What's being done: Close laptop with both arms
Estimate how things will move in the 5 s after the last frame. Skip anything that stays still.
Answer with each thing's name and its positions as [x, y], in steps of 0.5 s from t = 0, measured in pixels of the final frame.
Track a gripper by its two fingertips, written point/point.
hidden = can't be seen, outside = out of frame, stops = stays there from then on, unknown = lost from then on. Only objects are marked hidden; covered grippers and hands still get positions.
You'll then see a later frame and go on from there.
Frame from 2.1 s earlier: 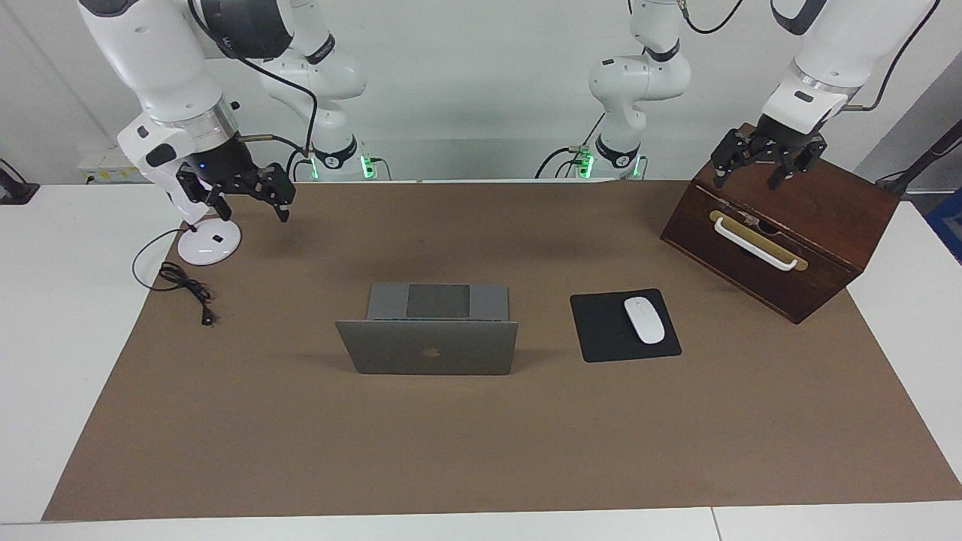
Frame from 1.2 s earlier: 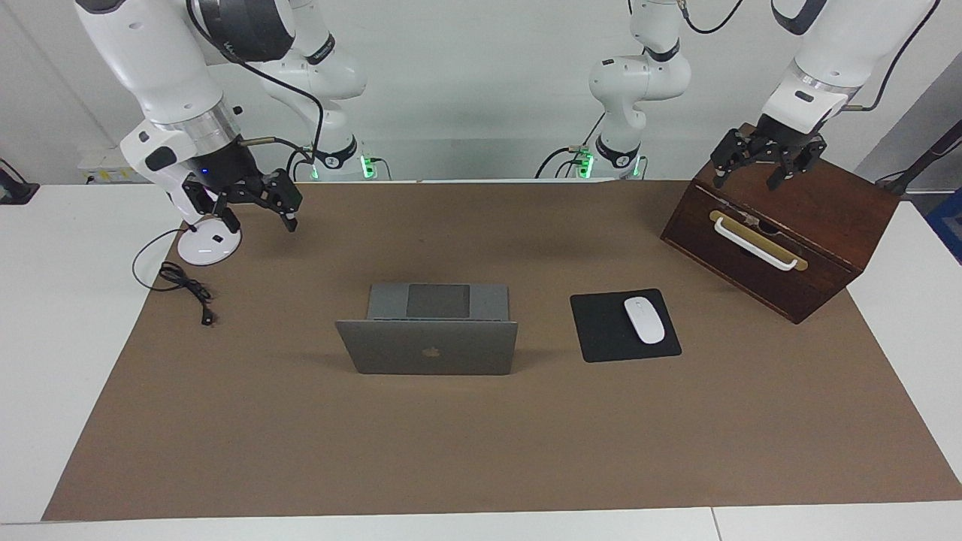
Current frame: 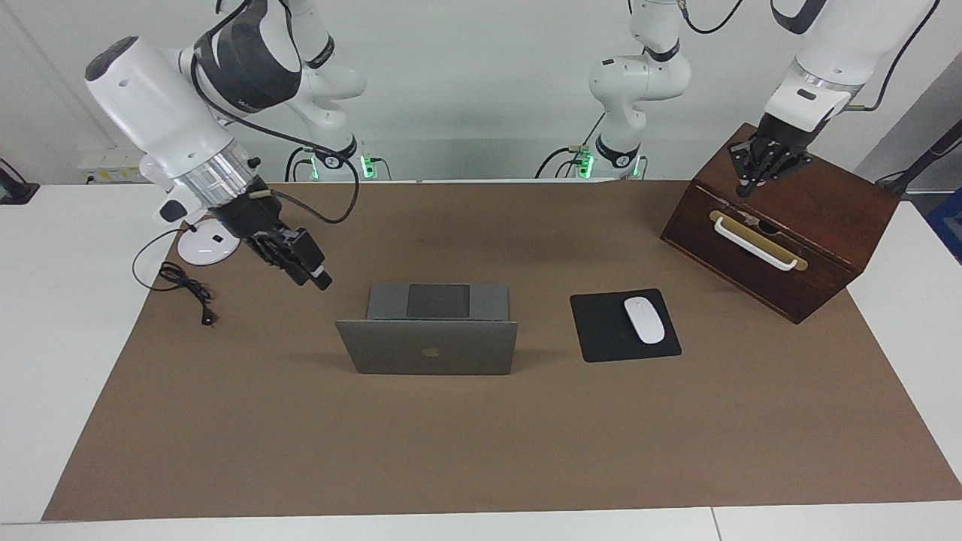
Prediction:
robot's left gripper: [744, 192]/[744, 192] [742, 203]/[742, 203] [682, 240]/[683, 240] [603, 245]/[603, 245] [538, 255]/[538, 255] [512, 271]/[513, 271] [502, 284]/[503, 284] [494, 288]/[494, 288] stops
robot's right gripper: [304, 281]/[326, 285] [358, 303]/[358, 303] [376, 344]/[377, 344] [397, 362]/[398, 362] [407, 364]/[407, 364] [406, 361]/[406, 361] [405, 354]/[405, 354] [403, 350]/[403, 350] [403, 344]/[404, 344] [410, 331]/[410, 331] [415, 318]/[415, 319]

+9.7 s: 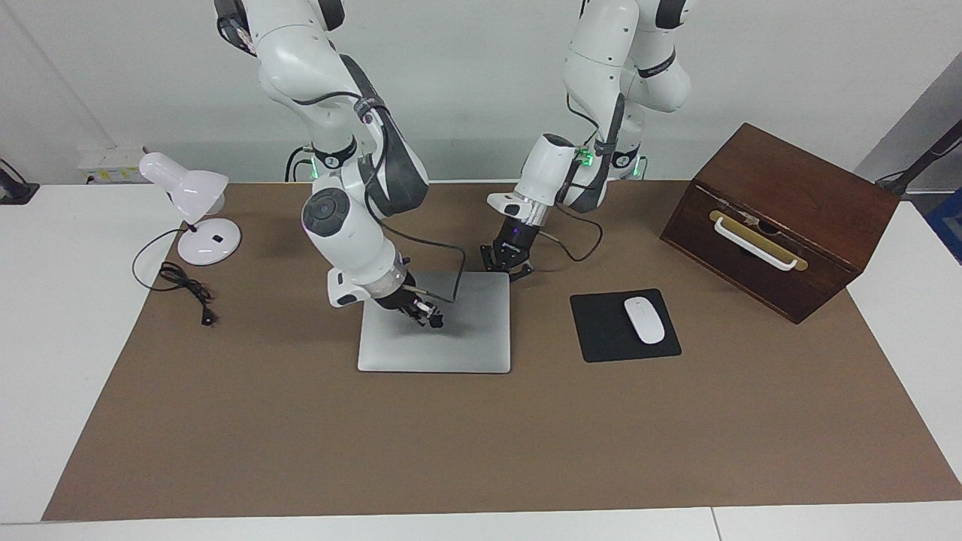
robot's left gripper: [492, 294]/[492, 294] [500, 298]/[500, 298] [520, 287]/[520, 288] [541, 257]/[541, 257] [602, 226]/[602, 226] [654, 212]/[675, 217] [688, 202]/[734, 208] [721, 182]/[770, 185] [718, 197]/[766, 199] [724, 197]/[774, 197] [724, 197]/[774, 197]
robot's right gripper: [422, 323]/[422, 323] [401, 318]/[401, 318] [380, 308]/[381, 308] [357, 288]/[378, 288] [311, 262]/[361, 260] [292, 232]/[343, 232] [276, 228]/[328, 226] [258, 224]/[310, 225] [226, 220]/[279, 222] [228, 220]/[281, 221] [236, 220]/[289, 220]

